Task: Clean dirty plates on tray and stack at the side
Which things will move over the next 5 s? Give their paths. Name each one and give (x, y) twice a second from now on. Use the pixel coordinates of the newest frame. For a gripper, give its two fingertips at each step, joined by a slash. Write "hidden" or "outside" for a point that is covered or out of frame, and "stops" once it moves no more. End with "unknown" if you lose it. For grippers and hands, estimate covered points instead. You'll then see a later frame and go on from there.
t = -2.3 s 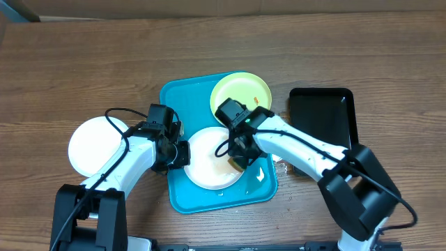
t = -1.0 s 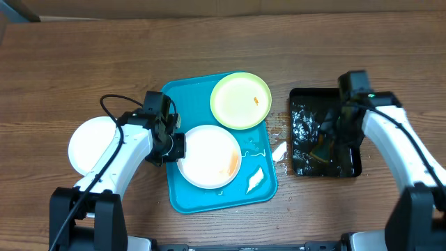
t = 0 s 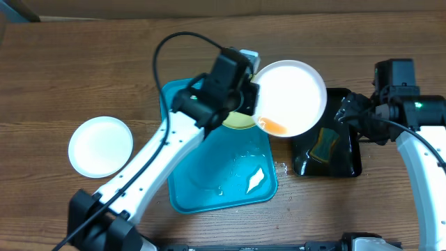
white plate: (289, 98) (298, 94) (306, 89) (310, 87) (308, 89) (305, 98) (270, 103) (161, 115) (102, 140) (98, 148) (99, 146)
robot's left gripper: (250, 92)/(250, 92) (288, 82)/(288, 82) (295, 73)/(295, 73) (293, 71)/(293, 71) (288, 75)/(288, 75) (292, 79)/(292, 79) (253, 93)/(253, 93) (112, 114)/(112, 114) (56, 170)/(56, 170) (64, 172)/(71, 164) (141, 106)/(159, 103)
robot's right gripper: (341, 113)/(365, 128) (346, 119)/(371, 135) stops

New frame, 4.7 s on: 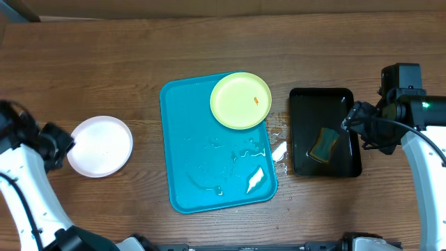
yellow-green plate: (240, 100) (240, 100) (240, 100) (231, 122) (219, 143) (215, 149) (215, 150) (219, 149) (222, 150) stops
green and yellow sponge: (324, 146) (324, 146) (324, 146) (324, 146) (324, 146) (322, 148) (323, 156) (320, 155) (312, 144) (247, 137) (226, 154)
robot's left gripper: (61, 154)/(69, 144) (187, 98)/(203, 100) (206, 111)/(218, 110) (206, 125)/(206, 125) (185, 142)/(185, 142) (182, 154)/(187, 154) (178, 154)/(190, 154) (188, 150)/(188, 150) stops
robot's right gripper: (346, 124)/(371, 139) (346, 122)/(372, 137) (346, 122)/(372, 137) (346, 122)/(371, 137) (324, 131)/(344, 142) (324, 148)/(325, 149) (323, 144)/(335, 151) (325, 156)/(325, 156) (317, 135)/(317, 135) (244, 139)/(244, 139) (225, 155)/(225, 155)

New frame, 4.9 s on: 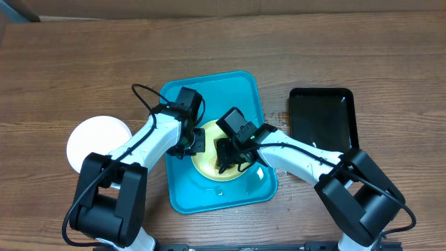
yellow-green plate: (222, 150) (222, 150) (223, 150) (224, 151) (225, 150) (235, 142) (277, 109) (304, 97) (312, 96) stops
green and yellow sponge: (225, 154) (236, 153) (260, 142) (284, 131) (303, 140) (317, 151) (318, 148) (318, 146) hidden hidden hidden
robot's left gripper: (191, 150)/(191, 150) (191, 150)/(191, 150) (197, 152)/(198, 152) (192, 151)/(192, 151) (192, 151)/(192, 151) (195, 144)/(195, 144) (230, 95)/(230, 95) (282, 87)/(282, 87) (301, 82)/(301, 82) (306, 81)/(306, 81) (306, 81)/(306, 81)
robot's right gripper: (224, 155)/(224, 155) (240, 152)/(241, 152) (261, 153)/(261, 153) (287, 131)/(287, 131) (325, 125)/(327, 126) (315, 139)/(331, 147) (362, 109)/(384, 129) (364, 113)/(387, 134) stops

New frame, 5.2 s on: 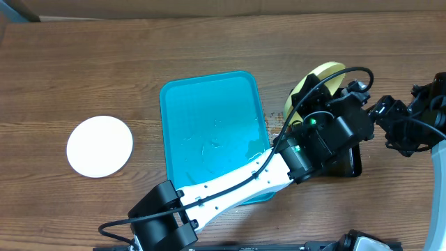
yellow-green plate: (314, 94) (274, 101) (190, 112) (112, 123) (106, 136) (101, 146) stops
robot's left gripper: (308, 78)/(308, 78) (296, 80)/(296, 80) (205, 96)/(205, 96) (63, 143)/(63, 143) (68, 170)/(73, 165) (73, 140)/(93, 123) (136, 134)/(173, 141) (123, 145)/(165, 155) stops
robot's right gripper: (364, 114)/(387, 135) (364, 115)/(386, 136) (364, 115)/(386, 136) (364, 115)/(386, 136) (363, 116)/(386, 137) (347, 110)/(374, 130) (299, 122)/(330, 121) (299, 123)/(329, 122) (300, 126)/(331, 126) (335, 134)/(379, 124) (323, 151)/(363, 142)

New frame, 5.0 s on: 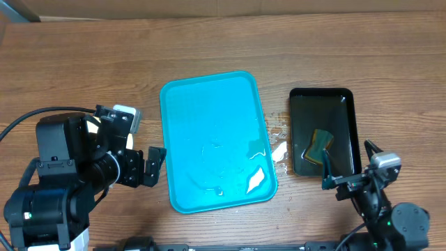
robot's left gripper: (124, 143)/(164, 152) (124, 143)/(164, 153) (124, 143)/(164, 152) (124, 143)/(164, 153) (122, 116)/(166, 130) (132, 133)/(173, 146) (137, 140)/(175, 150) (144, 145)/(180, 155) stops
robot's right gripper: (324, 151)/(364, 142) (316, 144)/(354, 135) (313, 147)/(349, 138) stops

